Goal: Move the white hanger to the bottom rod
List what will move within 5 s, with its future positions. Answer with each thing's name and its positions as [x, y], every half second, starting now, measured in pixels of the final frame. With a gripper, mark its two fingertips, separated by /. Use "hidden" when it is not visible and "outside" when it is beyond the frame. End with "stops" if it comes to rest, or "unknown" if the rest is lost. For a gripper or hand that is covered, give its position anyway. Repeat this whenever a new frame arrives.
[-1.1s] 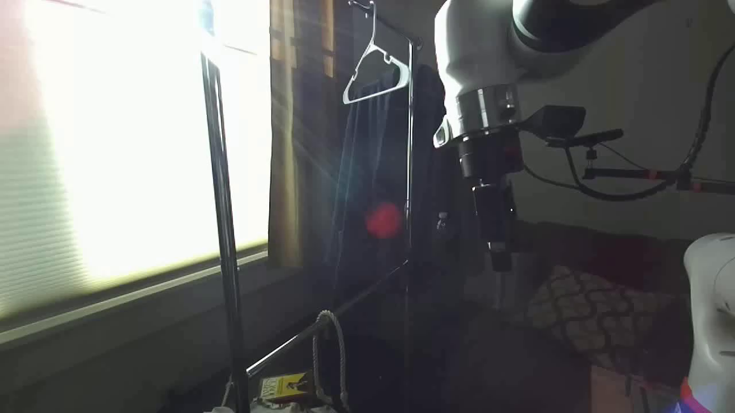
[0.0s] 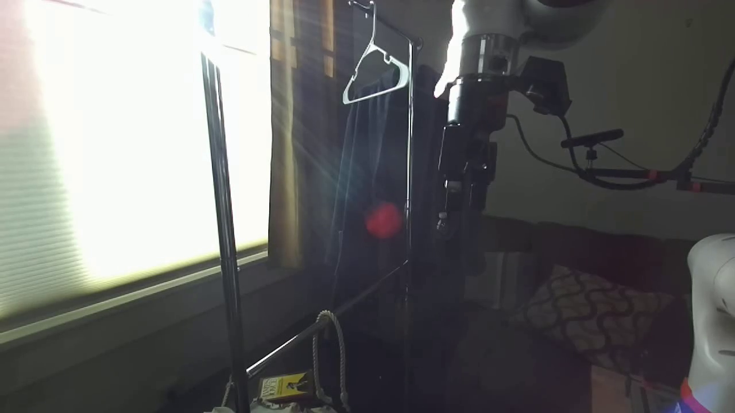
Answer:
white plastic hanger: [376, 64] [376, 64] [376, 64] [376, 64] [376, 64] [375, 64] [372, 62] [373, 58] [392, 50] [410, 42] [425, 50]
gripper: [476, 209]/[455, 212] [462, 137]/[432, 125] [424, 50]/[387, 32] [414, 22]/[374, 11] [414, 38]/[379, 34] [406, 71]/[376, 69] [392, 73]/[380, 71] [382, 66]/[379, 66] [391, 31]/[389, 30] [428, 34]/[425, 33] [443, 42]/[440, 41]

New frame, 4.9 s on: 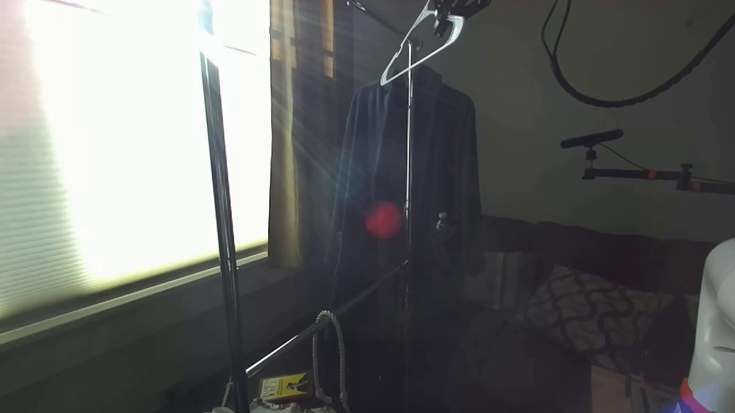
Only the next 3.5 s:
white plastic hanger: [424, 37] [427, 90] [423, 173] [426, 212] [384, 290] [343, 369] [325, 395] [259, 365]
gripper: [439, 34]/[436, 33] [449, 84]/[447, 84] [449, 168]/[446, 169] [455, 197]/[453, 197] [460, 323]/[459, 326] [380, 377]/[378, 380] [347, 347]/[343, 350] [368, 287]/[352, 301]

